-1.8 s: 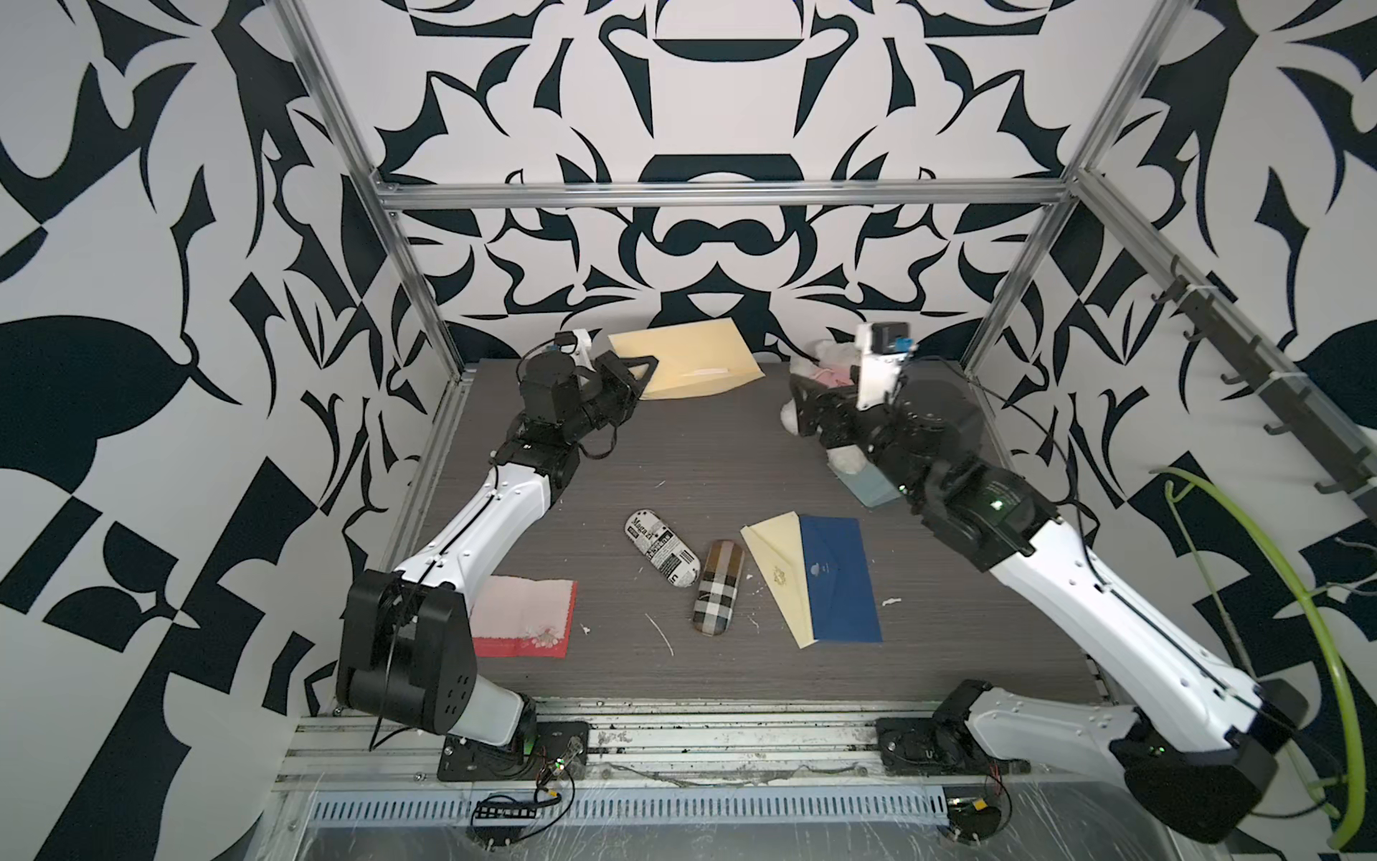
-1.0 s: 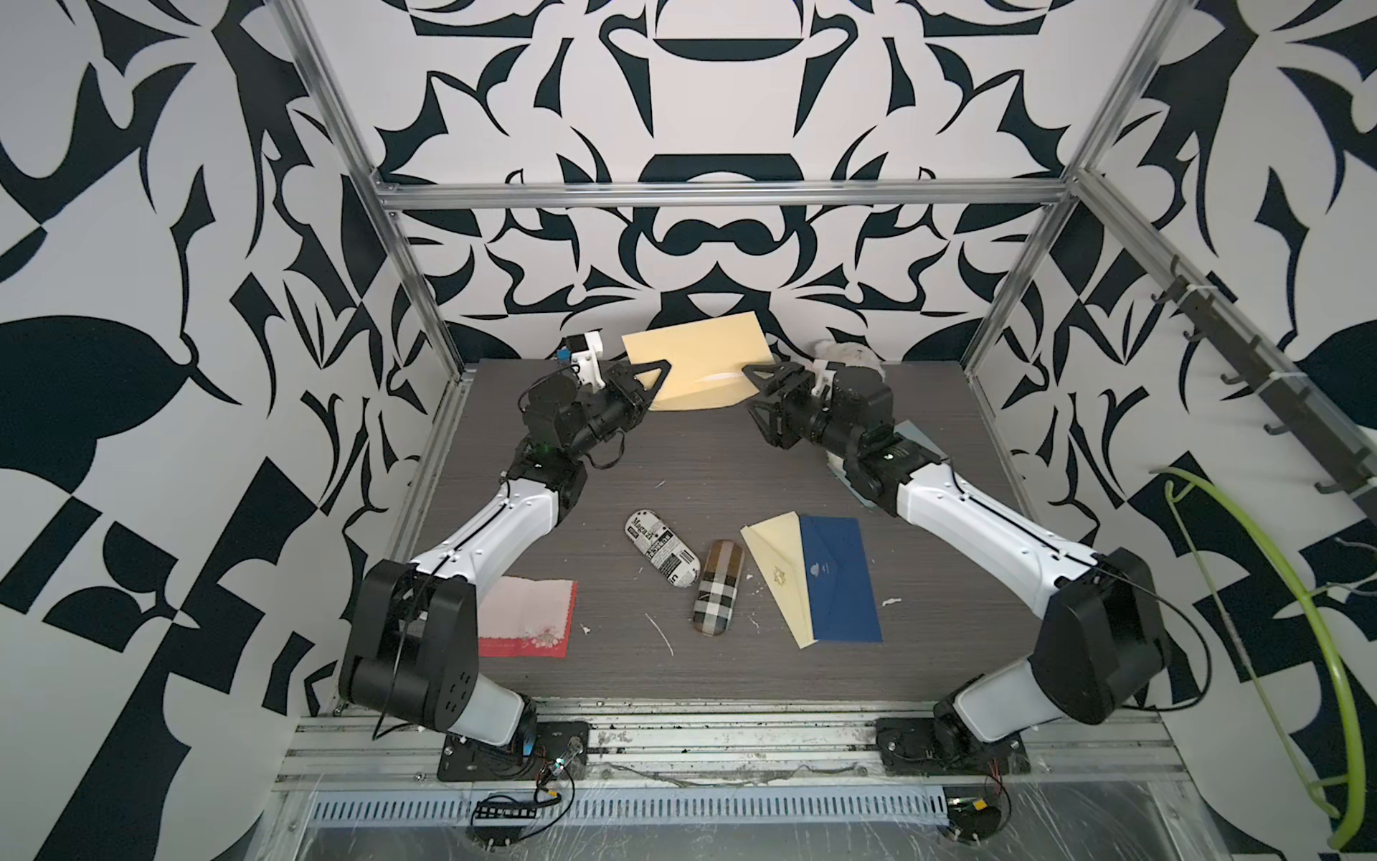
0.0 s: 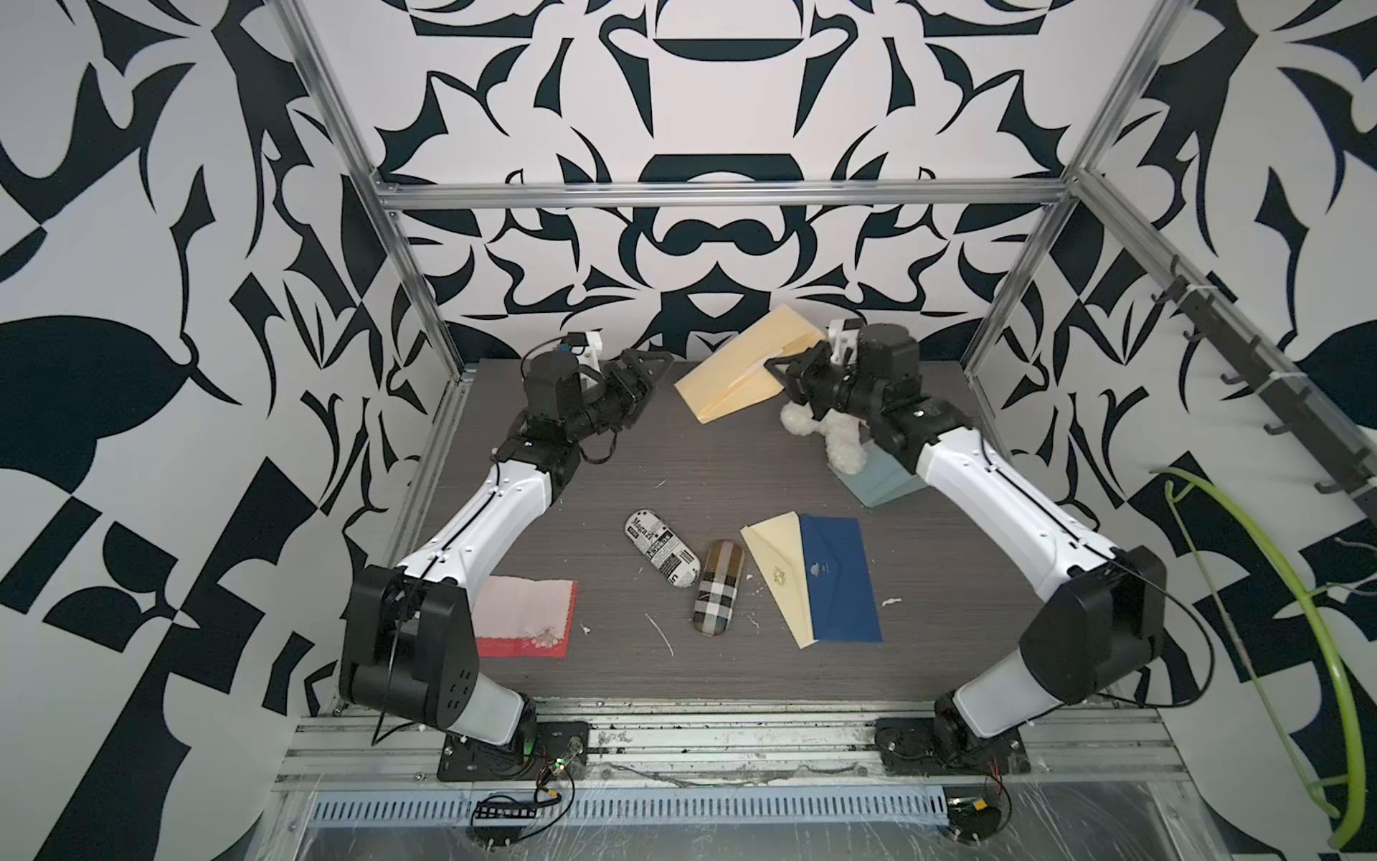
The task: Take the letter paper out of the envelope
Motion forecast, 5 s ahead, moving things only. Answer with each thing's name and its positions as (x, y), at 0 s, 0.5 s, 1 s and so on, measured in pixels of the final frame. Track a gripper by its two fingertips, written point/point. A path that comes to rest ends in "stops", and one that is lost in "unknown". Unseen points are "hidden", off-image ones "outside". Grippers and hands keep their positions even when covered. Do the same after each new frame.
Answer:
tan envelope: (753, 362) (779, 405) (742, 428) (728, 437) (723, 435) (727, 403) (726, 384) (723, 376) (724, 378) (734, 394) (741, 394)
robot's left gripper: (656, 387)/(672, 358) (680, 394)/(704, 379) (693, 432)/(713, 421) (699, 440)/(711, 431) (709, 426)/(709, 426) (711, 391)/(711, 391) (712, 369)/(712, 368) (711, 364)/(711, 363) (709, 365)/(710, 361) (690, 382)/(705, 356) (740, 366)/(748, 355)
robot's right gripper: (767, 364)/(767, 365) (799, 396)/(800, 397) (765, 416)/(765, 417) (746, 427)/(746, 428) (744, 426)/(745, 429) (759, 423)/(763, 433) (749, 411)/(751, 423) (737, 411)/(738, 419) (736, 409)/(735, 410) (772, 420)/(773, 420) (796, 427)/(797, 427)

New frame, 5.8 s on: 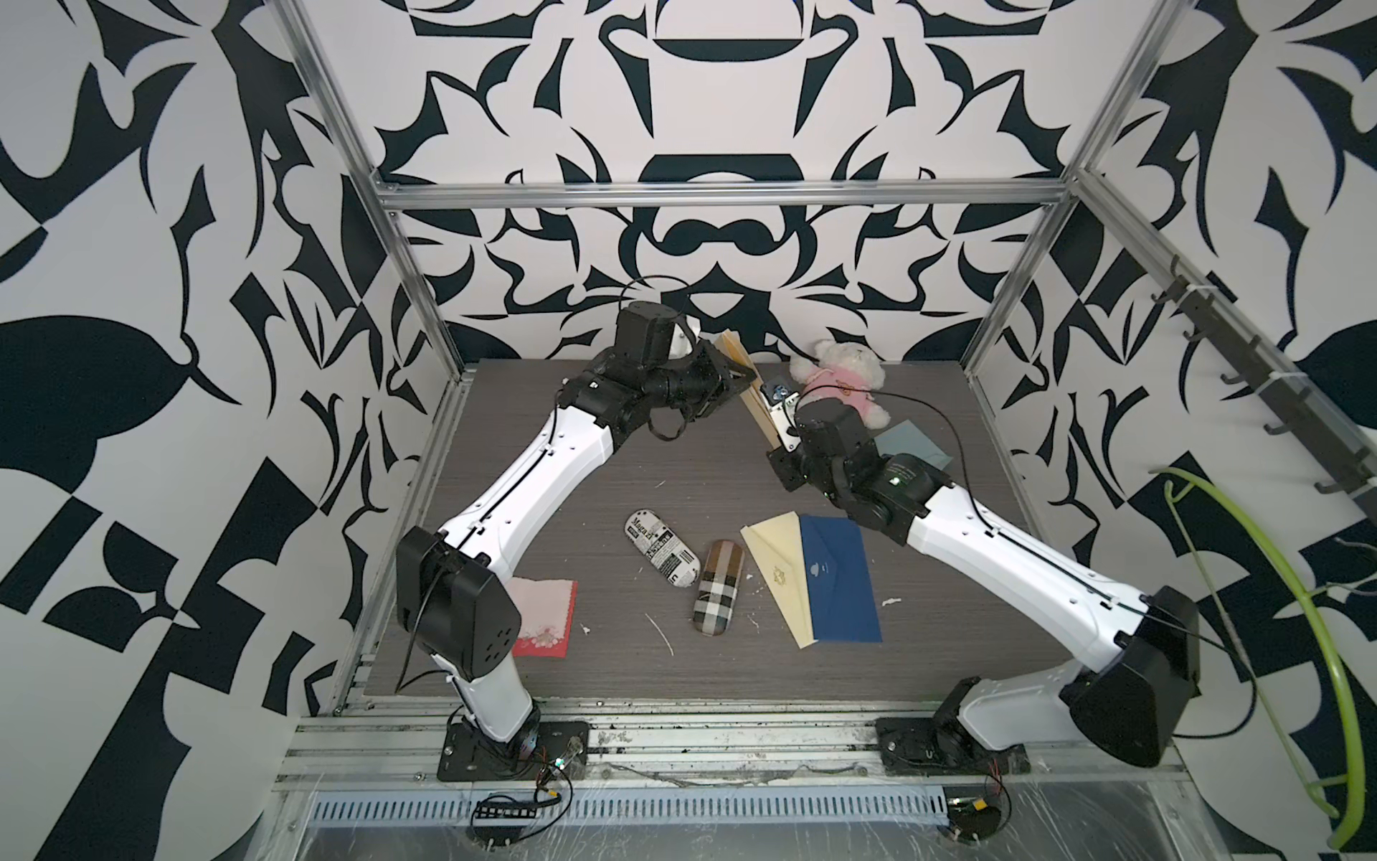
tan envelope: (751, 394) (752, 394) (753, 395) (751, 403) (751, 405) (751, 405) (752, 404) (763, 401) (814, 392) (906, 377) (964, 457)
white letter paper with green border: hidden hidden hidden hidden hidden hidden hidden (750, 397) (747, 378) (723, 344) (726, 374)
robot's left gripper: (750, 382)/(756, 376) (752, 383)/(757, 377) (751, 392)/(759, 383) (745, 399)/(754, 390) (733, 409)/(743, 401) (737, 405)/(737, 405) (739, 400)/(739, 400) (739, 395)/(739, 395) (746, 359)/(746, 359) (703, 340)/(703, 339) (703, 368)/(704, 368)
robot's right gripper: (782, 430)/(784, 430) (779, 432)/(781, 431) (777, 440)/(779, 439) (777, 443)/(779, 442) (776, 444)/(777, 443) (774, 446)/(776, 445) (776, 446)/(778, 445) (787, 448)/(788, 447) (811, 439)/(812, 438) (891, 417)/(892, 417) (954, 486)/(955, 487)

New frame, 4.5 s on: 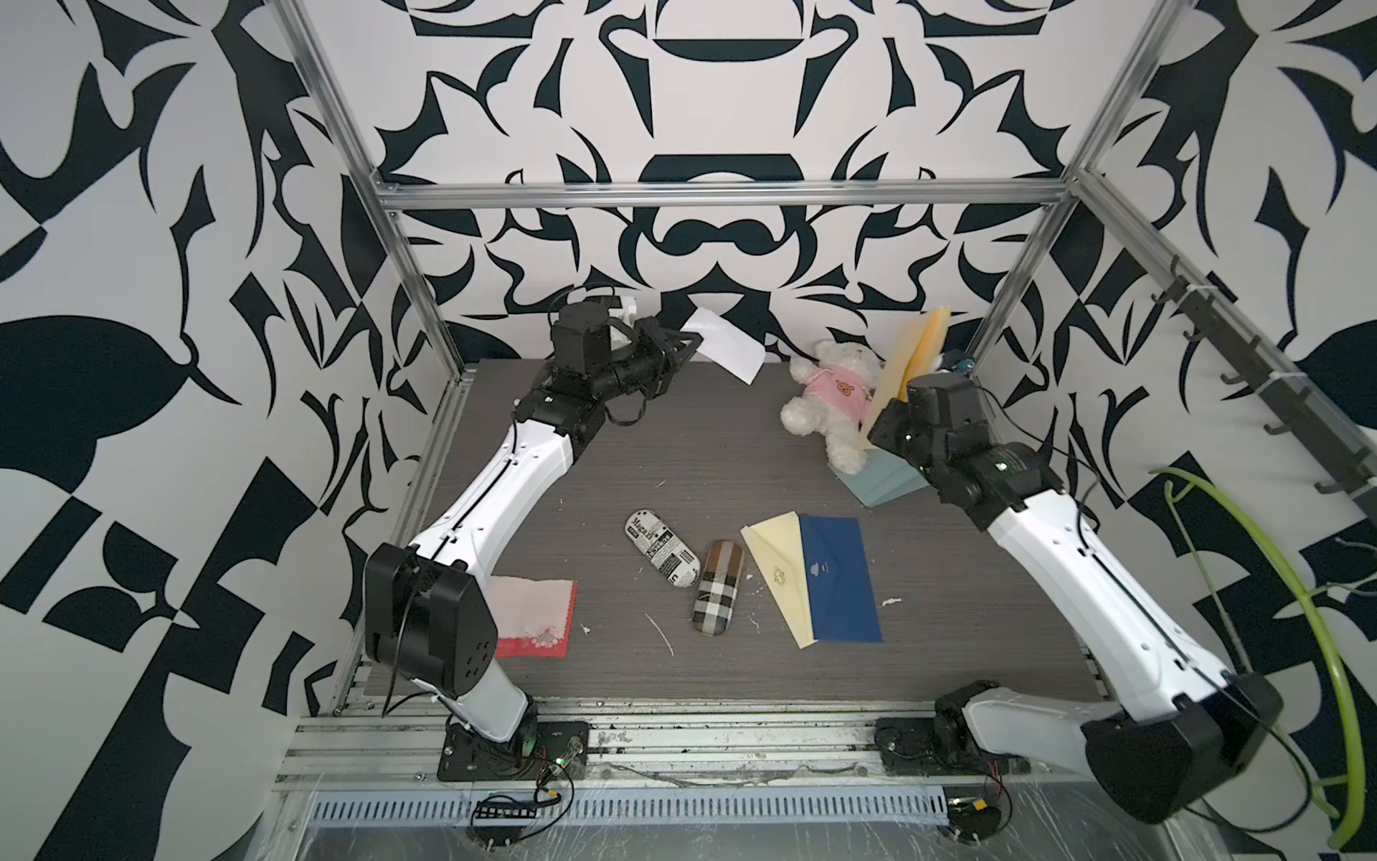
tan envelope: (906, 377) (964, 457) (947, 542) stops
white letter paper with green border: (723, 344) (726, 374) (727, 392) (727, 392) (727, 394) (724, 398) (719, 400) (708, 400) stops
robot's left gripper: (703, 340)/(703, 339) (703, 368)/(704, 368) (706, 385)/(706, 384) (707, 386)/(708, 386) (707, 386)/(707, 386) (705, 388)/(705, 388) (703, 394)/(703, 394) (685, 393)/(686, 393) (671, 390)/(671, 390) stops
robot's right gripper: (891, 417)/(892, 417) (954, 486)/(955, 487) (943, 544)/(944, 545) (934, 560)/(936, 565) (940, 576)/(950, 598) (955, 511)/(975, 537) (878, 479)/(900, 489) (819, 467)/(838, 473) (774, 444)/(798, 450) (747, 404)/(759, 420) (741, 395)/(748, 414)

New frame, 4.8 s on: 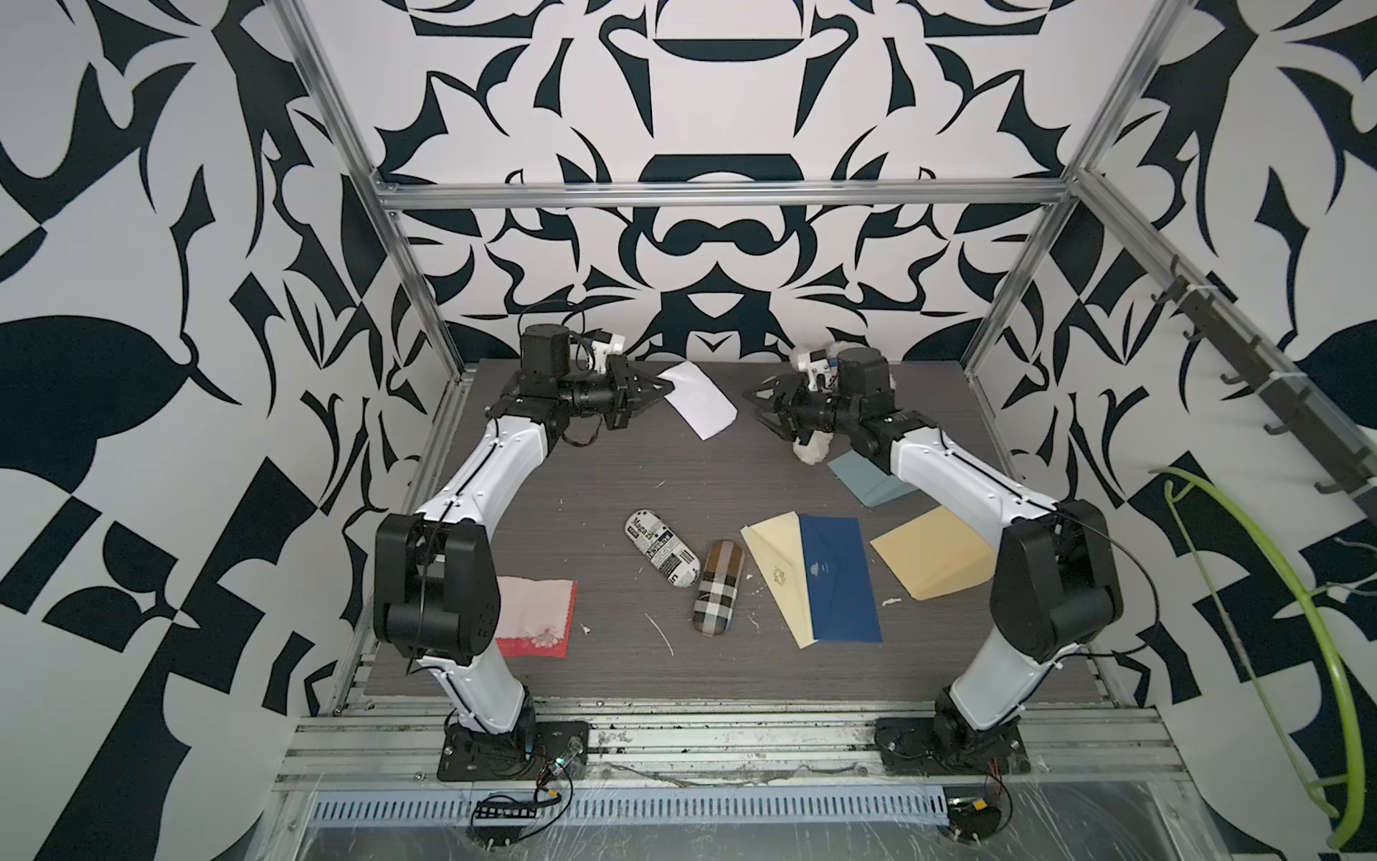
white letter paper with green border: (697, 400) (697, 403) (697, 403) (699, 404) (701, 407) (705, 405) (713, 405) (719, 405) (749, 409) (729, 418) (710, 420)
robot's left gripper: (672, 388)/(672, 388) (673, 391)/(673, 390) (673, 391)/(673, 391) (675, 394)/(675, 394) (680, 396)/(680, 396) (685, 400)/(685, 400) (695, 400)/(695, 400) (698, 397)/(698, 395) (669, 403)/(684, 364) (660, 422)/(673, 373) (675, 436)/(684, 401)
robot's right gripper: (744, 394)/(753, 411) (738, 398)/(745, 417) (733, 401)/(739, 419) (733, 398)/(738, 414) (732, 393)/(736, 410) (722, 396)/(726, 414) (720, 401)/(724, 414) (720, 413)/(720, 414) (748, 404)/(749, 404) (730, 431)/(731, 429) (704, 443)/(704, 441)

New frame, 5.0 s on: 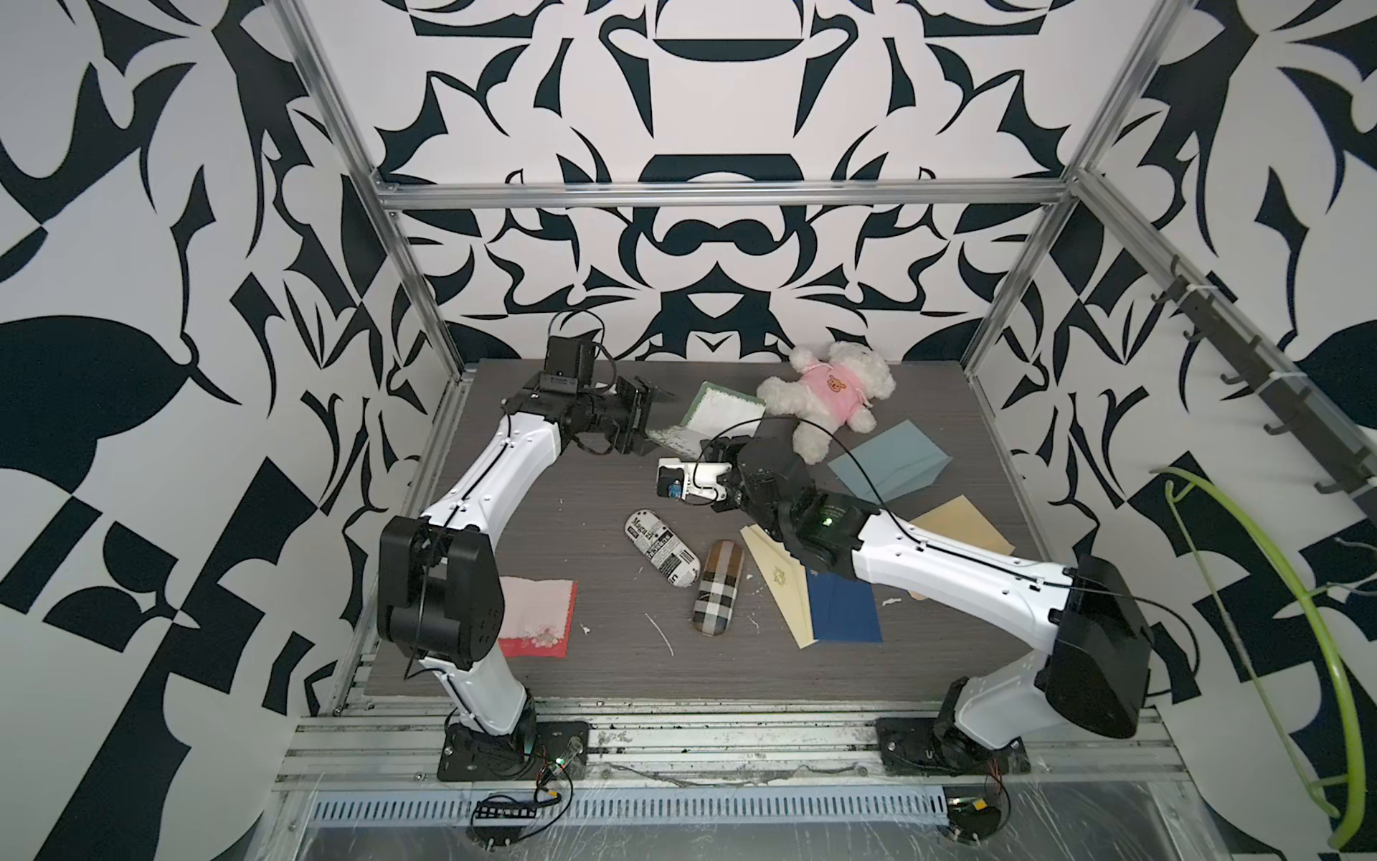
white letter paper with green border: (710, 420) (707, 417) (703, 409) (701, 396) (699, 383) (699, 387) (702, 393) (704, 393) (709, 410) (719, 420) (705, 427)
robot's left gripper: (675, 436)/(684, 401) (686, 409)/(686, 409) (679, 370)/(679, 370) (676, 352)/(676, 352) (676, 354)/(676, 354) (679, 357)/(679, 357) (683, 373)/(685, 358) (683, 388)/(692, 374) (700, 400)/(700, 400) (717, 409)/(717, 409) (708, 414)/(708, 414)
robot's right gripper: (704, 443)/(704, 441) (700, 441)/(701, 440) (714, 444)/(742, 411) (728, 407)/(748, 423) (716, 384)/(721, 408) (713, 391)/(713, 393) (717, 395)/(717, 396) (724, 388)/(724, 388) (723, 405)/(724, 406) (729, 418)/(730, 419) (734, 422)/(742, 428)

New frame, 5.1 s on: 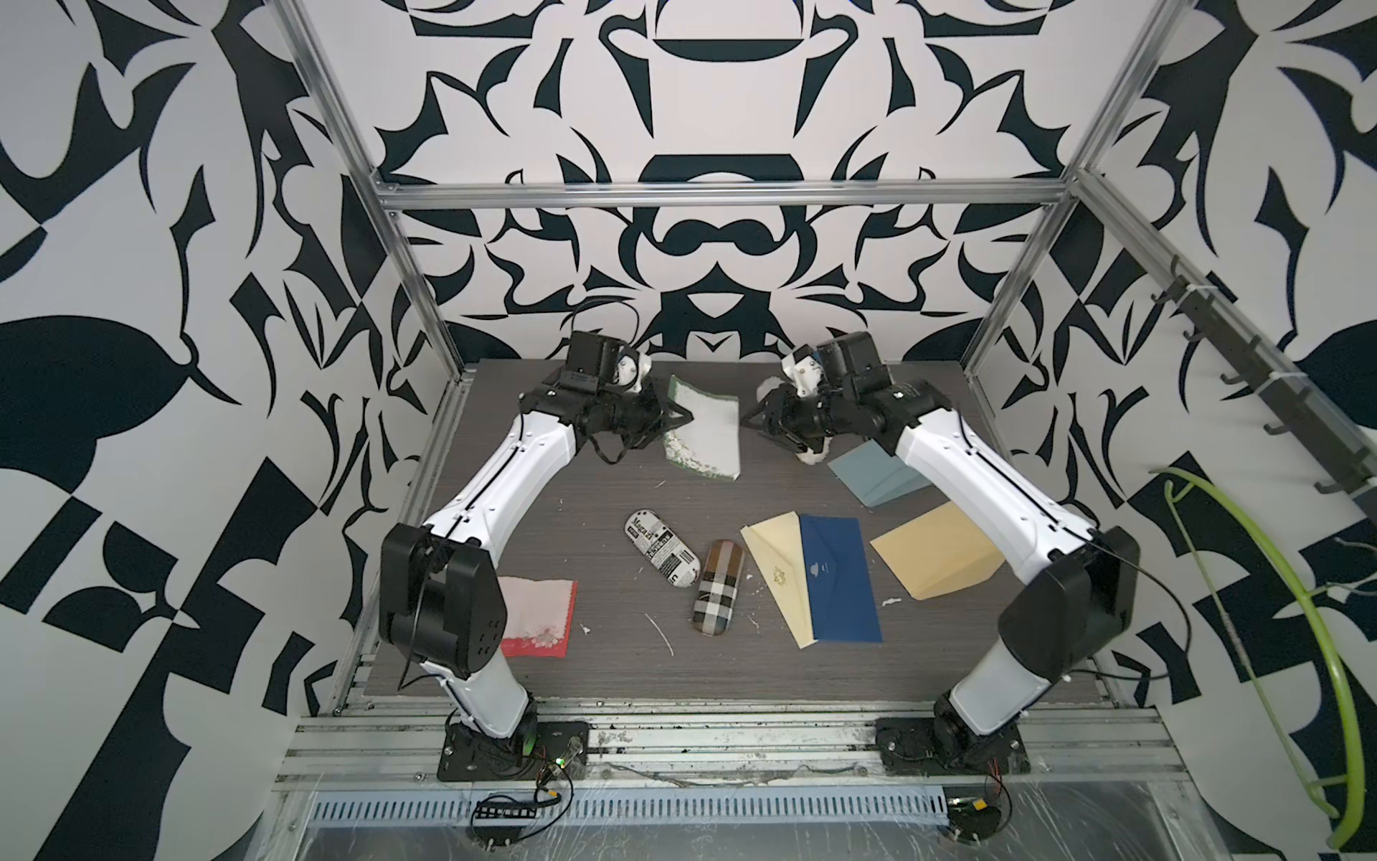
white letter paper with green border: (701, 428) (602, 470) (549, 506) (552, 509) stops
robot's left gripper: (691, 418)/(691, 418) (542, 475)/(542, 474) (522, 504)/(522, 504) (528, 524)/(528, 524) (527, 534)/(530, 519) (518, 566)/(527, 523) (539, 509)/(560, 468) (698, 507)/(730, 491) (735, 543)/(766, 531) stops
robot's right gripper: (743, 422)/(758, 431) (757, 412)/(771, 422) (750, 414)/(762, 424) (750, 417)/(761, 426) (756, 430)/(769, 440) (767, 430)/(782, 441) (795, 449)/(812, 458) (830, 535)/(850, 542) (814, 562)/(832, 569) (806, 570)/(818, 575) (811, 563)/(812, 563)

